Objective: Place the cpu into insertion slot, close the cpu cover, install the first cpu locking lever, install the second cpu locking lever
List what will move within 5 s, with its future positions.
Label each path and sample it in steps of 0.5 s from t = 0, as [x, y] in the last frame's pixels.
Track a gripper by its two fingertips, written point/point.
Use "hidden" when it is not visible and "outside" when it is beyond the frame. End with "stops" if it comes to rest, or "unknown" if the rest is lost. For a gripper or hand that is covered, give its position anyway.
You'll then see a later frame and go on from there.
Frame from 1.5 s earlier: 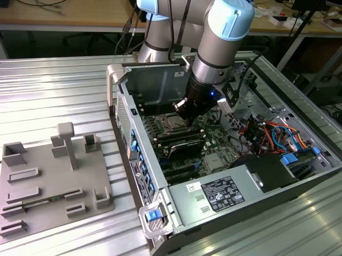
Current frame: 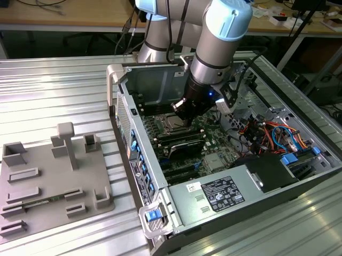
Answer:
gripper: [188, 122]/[188, 122] [188, 122]/[188, 122] [189, 122]/[189, 122] [191, 123]/[191, 123] [186, 125]/[186, 125] [183, 126]/[182, 126] [170, 129]/[170, 130] stops

